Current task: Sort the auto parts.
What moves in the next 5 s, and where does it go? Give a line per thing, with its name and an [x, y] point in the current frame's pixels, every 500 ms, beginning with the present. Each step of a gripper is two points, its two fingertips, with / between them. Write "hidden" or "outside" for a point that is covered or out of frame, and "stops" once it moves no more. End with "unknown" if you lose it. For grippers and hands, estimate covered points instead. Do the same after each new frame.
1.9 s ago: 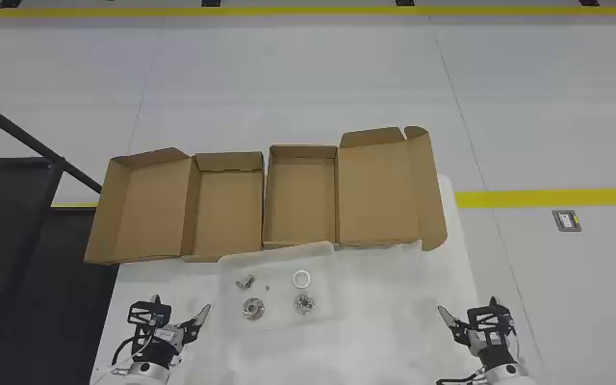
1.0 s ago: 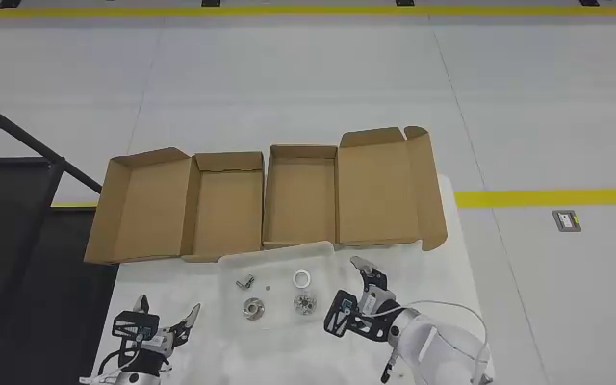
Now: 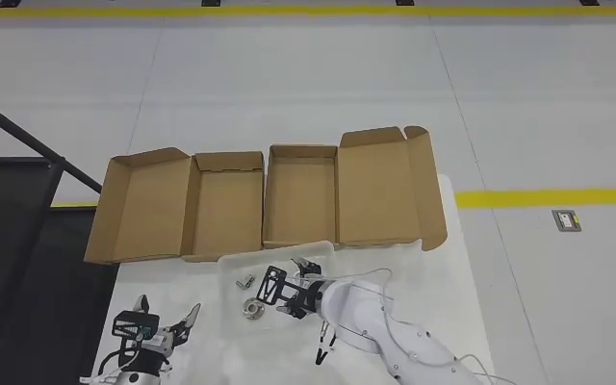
robot's right gripper: [279, 312]/[301, 254] [284, 320]/[305, 266] [290, 318]/[315, 268] [296, 314]/[315, 280] [299, 301]/[309, 282] [285, 262]/[298, 244] [282, 246]/[296, 228] [272, 201]/[288, 188] [276, 190]/[293, 180] [276, 190]/[293, 180] [296, 205]/[313, 198]

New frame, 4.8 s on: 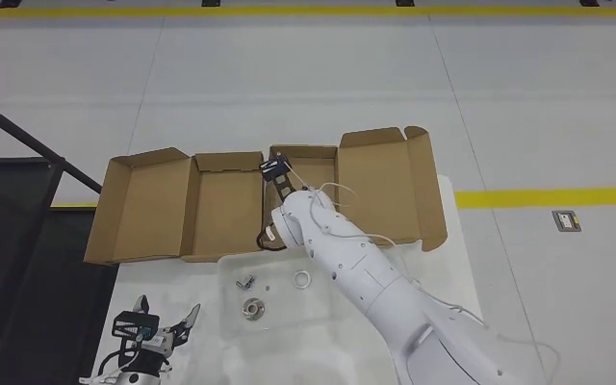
robot's right gripper: [289, 199]/[307, 191] [299, 214]/[318, 208] [282, 213]/[329, 198] [260, 210]/[303, 181] [273, 258]/[311, 213] [290, 292]/[319, 252] [299, 282]/[313, 263] [297, 280]/[310, 265] [299, 279]/[308, 268] stops

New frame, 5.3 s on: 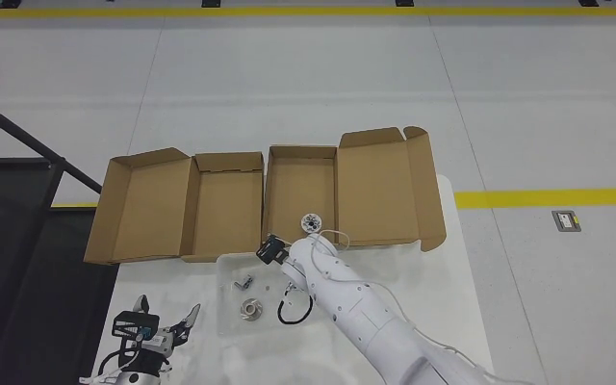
perforated silver hub: [311, 223] hidden hidden hidden hidden hidden hidden [309, 211] stops
white ring: hidden hidden [267, 219] [273, 201] hidden hidden [276, 218] stops
cardboard box with rounded flaps: [352, 192] [351, 185] [349, 179] stops
robot's left gripper: [143, 296]/[205, 307] [143, 296]/[205, 307] [143, 296]/[205, 307] [143, 296]/[205, 307] [143, 296]/[205, 307] [143, 296]/[205, 307] [132, 288]/[197, 300] [129, 265]/[191, 297] [169, 247]/[219, 292] [191, 252]/[230, 303] [239, 250]/[240, 310]
robot's right gripper: [303, 276]/[303, 276] [269, 249]/[269, 248] [271, 213]/[272, 213] [280, 198]/[281, 198] [286, 196]/[293, 195] [262, 197]/[310, 186] [248, 181]/[291, 165] [252, 198]/[289, 161] [291, 257]/[332, 198] [286, 265]/[325, 202] [300, 344]/[324, 256]

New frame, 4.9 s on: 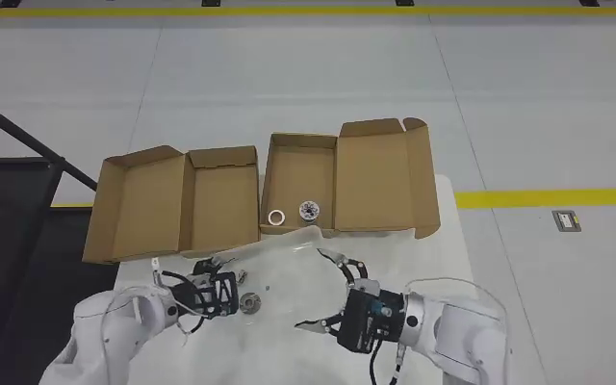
round metal flange: [250, 303] [250, 303] [250, 303] [250, 303] [250, 303] [250, 303] [250, 303] [250, 303] [250, 303] [247, 291] [226, 246]
robot's left gripper: [231, 249]/[238, 311] [246, 250]/[242, 310] [265, 253]/[251, 308] [271, 262]/[246, 313] [271, 261]/[247, 312] [265, 266]/[239, 317] [266, 276]/[242, 320] [263, 286]/[244, 320] [260, 294]/[248, 316] [256, 294]/[253, 302] [244, 243]/[243, 252]
robot's right gripper: [297, 329]/[322, 243] [308, 354]/[330, 266] stops

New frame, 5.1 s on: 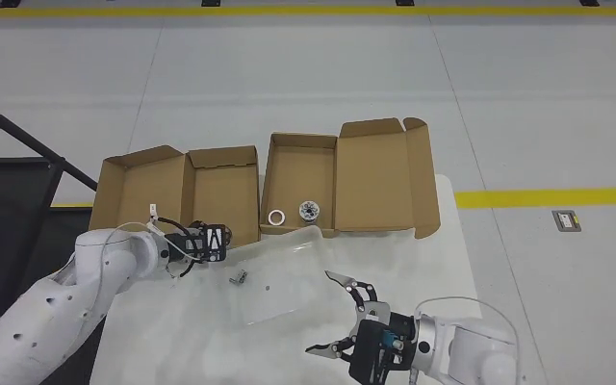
round metal flange: [220, 236] [218, 236] [209, 221] stops
robot's left gripper: [228, 234]/[228, 243] [223, 233]/[224, 242] [215, 214]/[218, 221] [202, 190]/[219, 224] [208, 179]/[216, 237] [223, 209]/[218, 272] [237, 218]/[235, 281] [250, 244]/[245, 308] [265, 250]/[248, 313] [266, 260]/[229, 305] [265, 255]/[228, 295]

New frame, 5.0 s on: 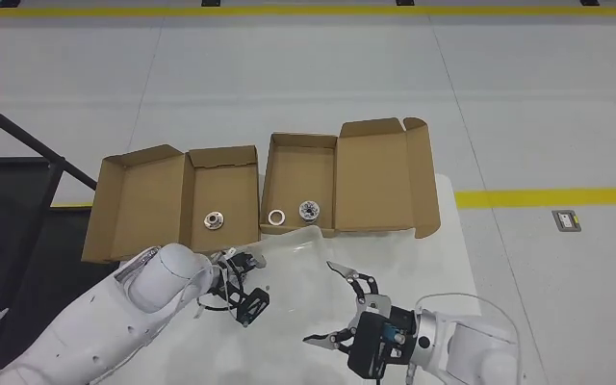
metal elbow fitting: hidden hidden hidden hidden hidden hidden [257, 277] [256, 258] [249, 241] [241, 224] [237, 214]
robot's left gripper: [265, 255]/[228, 295] [273, 260]/[227, 284] [275, 262]/[226, 275] [275, 266]/[230, 275] [274, 273]/[244, 278] [260, 281]/[258, 281] [257, 277]/[256, 277] [243, 240]/[242, 241] [220, 231]/[220, 232] [220, 209]/[220, 210] [227, 189]/[230, 223]
robot's right gripper: [305, 344]/[332, 257] [319, 346]/[351, 261] [319, 346]/[351, 262] [320, 345]/[353, 261] [320, 345]/[354, 261] [320, 345]/[353, 261] [317, 344]/[350, 260] [309, 342]/[339, 257] [305, 337]/[335, 252] [312, 340]/[342, 256] [329, 343]/[363, 257]

